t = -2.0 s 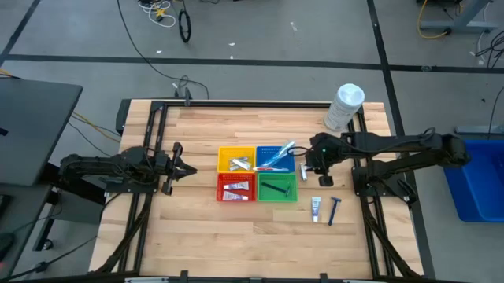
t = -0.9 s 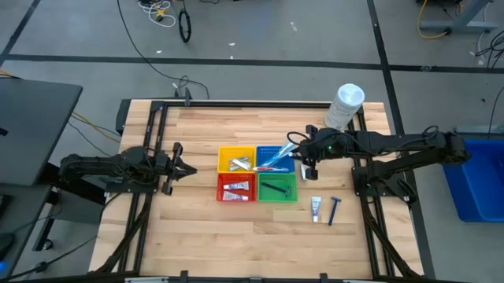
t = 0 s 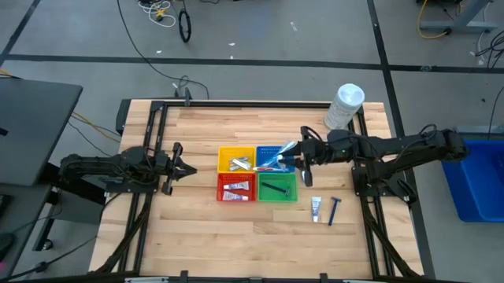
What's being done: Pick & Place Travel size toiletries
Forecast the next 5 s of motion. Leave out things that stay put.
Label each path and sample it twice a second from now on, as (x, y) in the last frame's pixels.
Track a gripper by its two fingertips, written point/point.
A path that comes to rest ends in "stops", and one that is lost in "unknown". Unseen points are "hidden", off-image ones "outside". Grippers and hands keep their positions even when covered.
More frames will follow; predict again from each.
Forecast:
maroon and white toothpaste tube: (291, 159) (285, 159) (268, 163) (259, 171) (250, 180) (245, 183) (244, 184) (243, 186) (242, 188) stops
robot's right gripper: (279, 160)/(278, 156) (273, 160)/(273, 155) (256, 165)/(255, 160) (246, 173)/(246, 168) (237, 182)/(236, 178) (234, 184)/(233, 180) (233, 184)/(233, 180) (237, 189)/(235, 180) (237, 189)/(235, 178) (244, 186)/(243, 176) (256, 190)/(253, 180)

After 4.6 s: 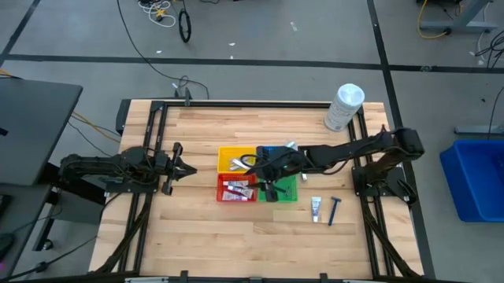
robot's right gripper: (246, 186)/(245, 175) (261, 195)/(257, 185) (275, 209)/(269, 201) (293, 212)/(282, 206) (304, 215)/(292, 212) (318, 217)/(304, 215) (328, 224)/(313, 223) (327, 223)/(313, 222) (321, 223)/(308, 221) (320, 220)/(308, 217) (318, 220)/(311, 218)

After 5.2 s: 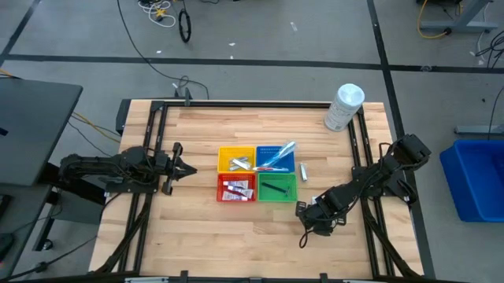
blue and white toothpaste tube: (316, 208) (316, 208) (316, 208) (312, 208) (308, 208) (304, 206) (298, 198) (288, 178) (280, 163) (273, 158) (263, 161)
robot's right gripper: (317, 219)/(312, 218) (318, 221)/(312, 219) (321, 220)/(316, 218) (321, 220)/(316, 219) (309, 221)/(304, 218) (296, 217)/(292, 212) (288, 210)/(286, 205) (275, 184)/(274, 179) (270, 162)/(270, 158) (260, 158)/(260, 153) (249, 158)/(249, 153)

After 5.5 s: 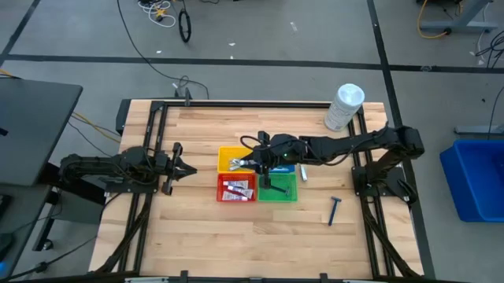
blue and white toothpaste tube: (253, 164) (247, 174) (245, 178) (242, 183) (239, 186) stops
robot's right gripper: (242, 165)/(242, 160) (235, 176)/(235, 171) (234, 181)/(234, 176) (234, 184)/(234, 177) (236, 188)/(236, 177) (244, 185)/(243, 177) (251, 184)/(251, 180) (257, 184)/(257, 182) (270, 178)/(270, 178) (281, 177)/(281, 177) (295, 191)/(295, 191)

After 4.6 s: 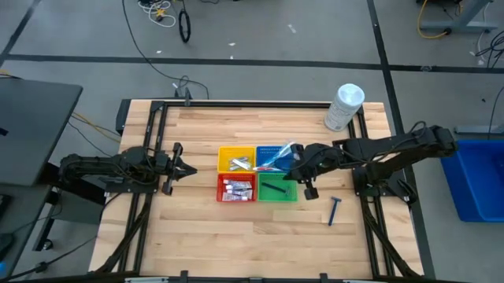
robot's right gripper: (283, 179)/(283, 179) (296, 192)/(296, 192) (310, 203)/(310, 203) (330, 218)/(330, 218) (334, 216)/(334, 216) (338, 208)/(338, 208) (338, 209)/(336, 209) (340, 210)/(332, 209) (339, 212)/(330, 210) stops

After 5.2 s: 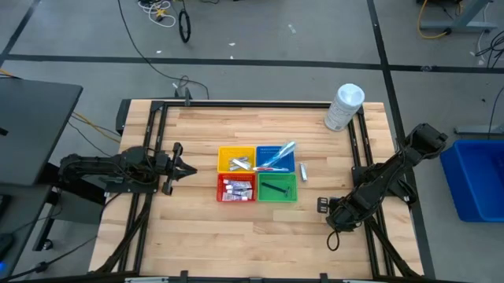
blue disposable razor: (334, 211) (335, 211) (335, 211) (336, 213) (335, 215) (334, 221) (329, 219) (318, 203) (307, 190) (300, 187) (293, 183)
robot's right gripper: (336, 212)/(333, 211) (337, 213)/(335, 213) (338, 212)/(336, 212) (337, 215)/(335, 214) (336, 216)/(334, 215) (334, 221)/(332, 220) (332, 223)/(330, 222) (316, 206)/(314, 204) (305, 190)/(304, 188) (295, 187)/(294, 185) (288, 190)/(287, 188)

